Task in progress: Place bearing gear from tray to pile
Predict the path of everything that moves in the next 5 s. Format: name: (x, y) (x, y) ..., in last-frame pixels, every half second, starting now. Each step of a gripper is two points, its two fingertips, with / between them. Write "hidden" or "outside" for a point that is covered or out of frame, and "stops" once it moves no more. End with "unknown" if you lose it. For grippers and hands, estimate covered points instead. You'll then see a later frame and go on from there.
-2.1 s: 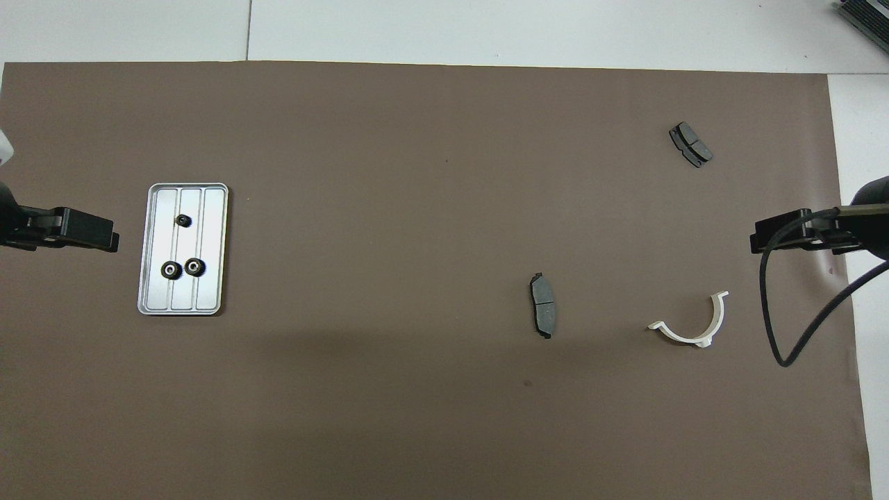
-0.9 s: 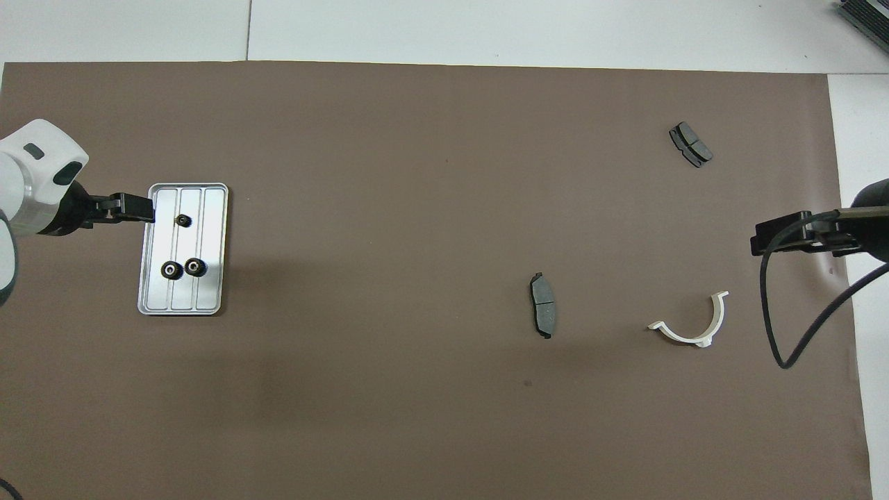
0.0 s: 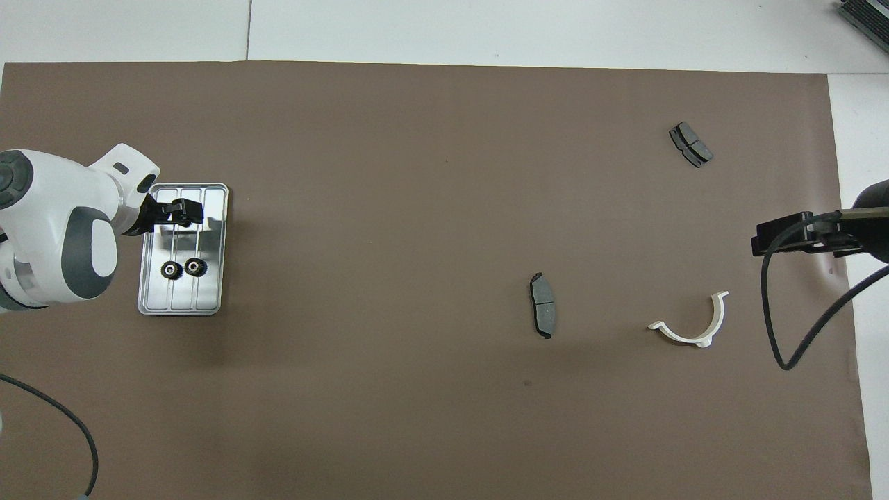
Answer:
small black bearing gear: (183, 221) (183, 221) (183, 221) (183, 221) (196, 209) (230, 181) (384, 205) (415, 214) (396, 228) stops
robot's left gripper: (194, 216)/(149, 224) (194, 219)/(166, 223) (190, 219)/(172, 222) (187, 220)/(175, 222) (184, 219)/(172, 221) (228, 191)/(215, 196) (371, 219)/(359, 225) (406, 221)/(391, 230) (383, 197)/(340, 224) (240, 183)/(190, 208) (178, 226)/(131, 253)
robot's right gripper: (835, 247)/(758, 246) (835, 247)/(758, 246) (842, 247)/(766, 245) (840, 248)/(764, 246) (840, 248)/(764, 246) (838, 246)/(761, 243) (812, 235)/(737, 235) (755, 214)/(684, 209) (681, 198)/(613, 197) (565, 192)/(505, 186) (464, 198)/(414, 193)

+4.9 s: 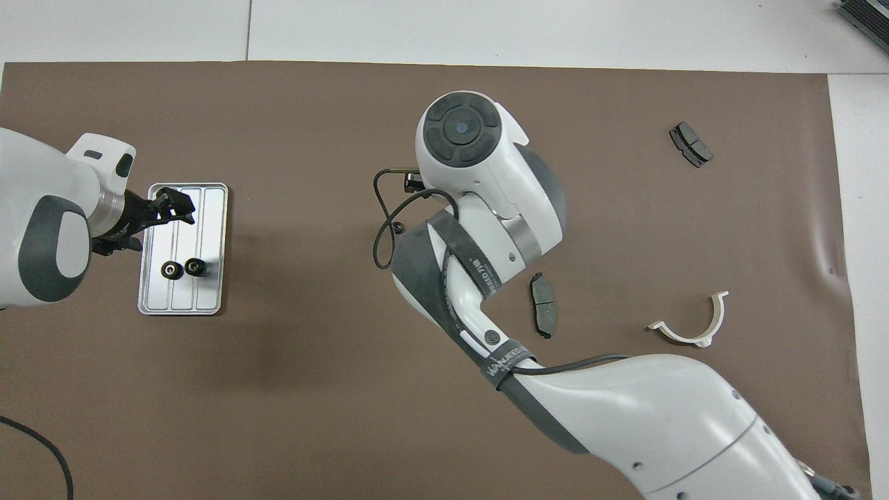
black bearing gear with silver hub: (171, 269) (171, 269) (171, 269) (171, 269) (169, 271) (169, 271) (169, 271) (163, 263) (200, 242) (319, 226) (401, 227)
robot's left gripper: (183, 219)/(135, 244) (179, 238)/(142, 274) (178, 258)/(154, 288) (173, 264)/(158, 284) (170, 263)/(156, 283) (169, 256)/(155, 276) (171, 258)/(157, 277) (171, 260)/(159, 275) (168, 217)/(154, 232) (306, 218)/(289, 228) (393, 233)/(378, 242)
robot's right gripper: (479, 195)/(427, 190) (428, 206)/(384, 202) (415, 215)/(374, 214) (422, 225)/(383, 226) (415, 225)/(387, 226) (407, 224)/(396, 225) (411, 222)/(399, 222) (487, 180)/(475, 182) (597, 163)/(585, 165) (652, 169)/(640, 171) (660, 170)/(636, 174)

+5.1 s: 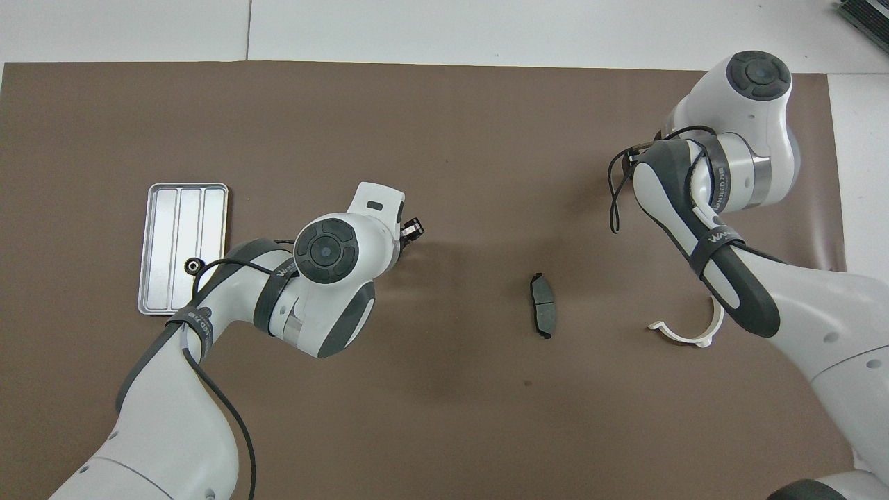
black bearing gear with silver hub: (414, 231) (407, 239) (399, 246) hidden hidden hidden hidden hidden hidden hidden hidden
black bearing gear with silver hub: (195, 267) hidden hidden (195, 267) (195, 267) (195, 267) (195, 267) (195, 267) (187, 251) (257, 222) (346, 224)
robot's left gripper: (402, 236)/(387, 245) (406, 220)/(366, 245) (285, 191)/(239, 224) (198, 207)/(152, 238) (205, 233)/(163, 262) (209, 251)/(177, 273) (198, 254)/(173, 272) (197, 257)/(180, 269) (189, 245)/(173, 256) (247, 215)/(229, 222) (381, 231)/(364, 238)
robot's right gripper: (665, 168)/(633, 173) (588, 176)/(559, 176) (468, 200)/(438, 196) (411, 226)/(379, 224) (419, 244)/(386, 243) (416, 242)/(390, 242) (416, 242)/(396, 243) (421, 241)/(402, 243) (499, 202)/(482, 206) (602, 174)/(584, 178) (666, 199)/(648, 202)

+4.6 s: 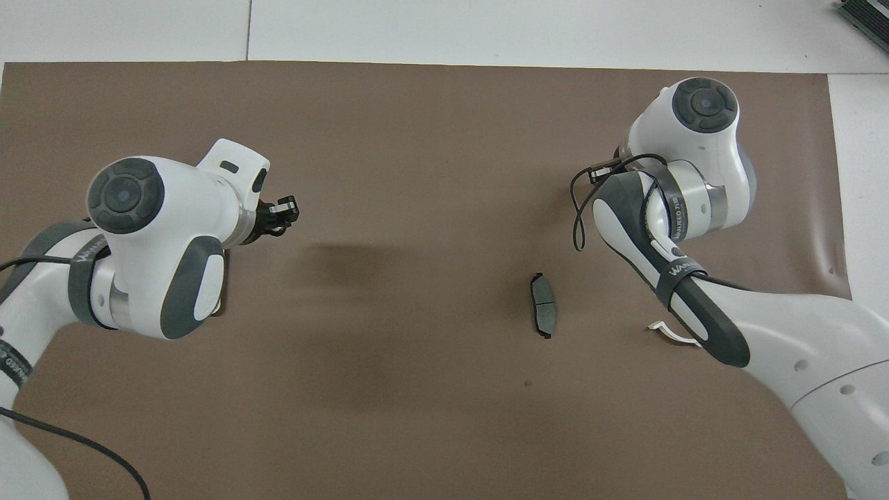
black bearing gear with silver hub: (288, 215) (369, 228) (430, 240) (415, 251) (415, 251) hidden hidden hidden hidden hidden hidden
robot's left gripper: (286, 218)/(267, 225) (400, 234)/(383, 241) (428, 240)/(401, 251) (374, 205)/(327, 227) (242, 208)/(183, 216) (170, 232)/(106, 230) (119, 248)/(43, 243) (122, 249)/(47, 244) (107, 239)/(29, 234) stops
robot's right gripper: (624, 177)/(607, 181) (669, 210)/(651, 213) (665, 228)/(639, 231) (629, 210)/(596, 212) (508, 214)/(475, 213) (442, 244)/(413, 242) (432, 247)/(403, 246) (436, 245)/(409, 244) (432, 246)/(405, 246) stops

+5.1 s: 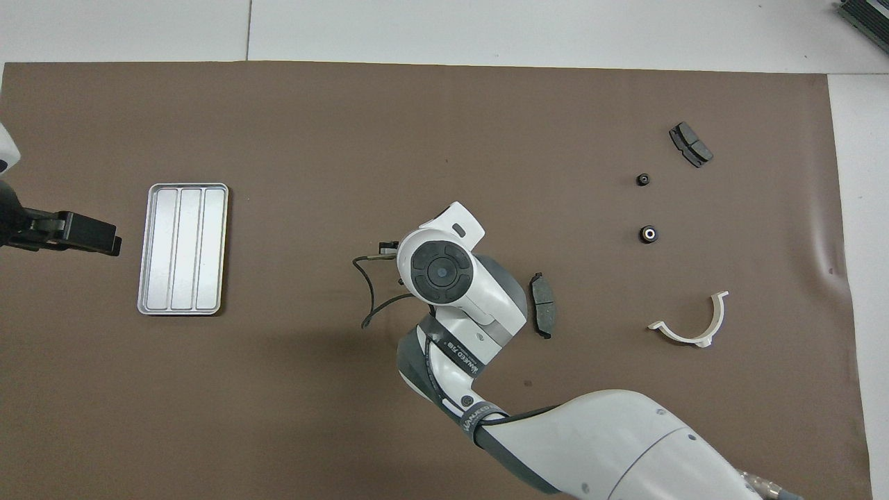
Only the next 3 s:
robot's right gripper: (426, 246)/(409, 246) (453, 232)/(436, 233) (562, 188)/(545, 190) (628, 174)/(610, 177) (627, 177)/(607, 179) (643, 178)/(604, 181) (714, 175)/(663, 178)

